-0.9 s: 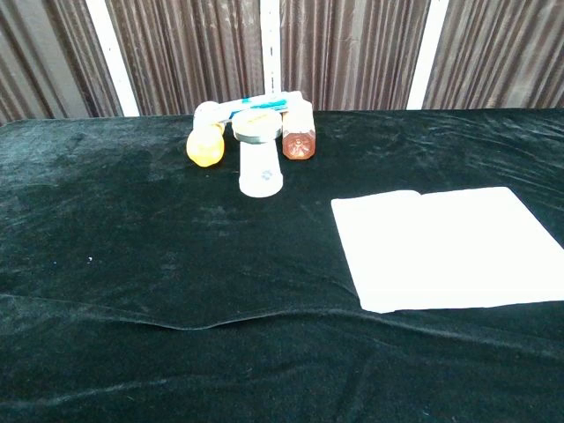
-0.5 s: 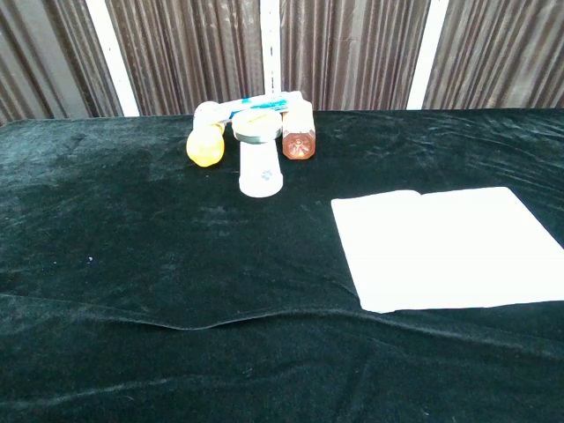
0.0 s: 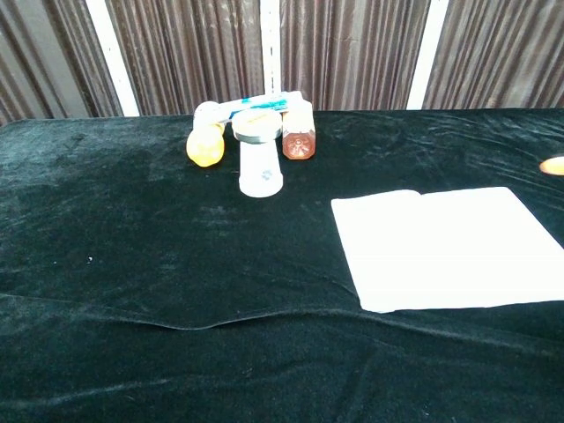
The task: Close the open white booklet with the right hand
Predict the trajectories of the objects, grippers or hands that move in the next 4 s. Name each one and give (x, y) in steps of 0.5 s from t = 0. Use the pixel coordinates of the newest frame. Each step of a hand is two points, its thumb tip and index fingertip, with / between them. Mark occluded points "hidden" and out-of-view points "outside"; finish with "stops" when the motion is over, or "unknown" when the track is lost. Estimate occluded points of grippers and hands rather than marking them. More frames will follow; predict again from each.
white booklet: (450, 249) (450, 249) (450, 249) (450, 249) (450, 247) (452, 238) (470, 221) (500, 221) (500, 237)
right robot hand: (562, 286)/(540, 167) (474, 303)/(426, 186) (437, 310)/(409, 206) (411, 316)/(398, 220) (402, 310)/(395, 219) (396, 288)/(390, 211) (427, 234)/(416, 163) (520, 222)/(507, 123) outside

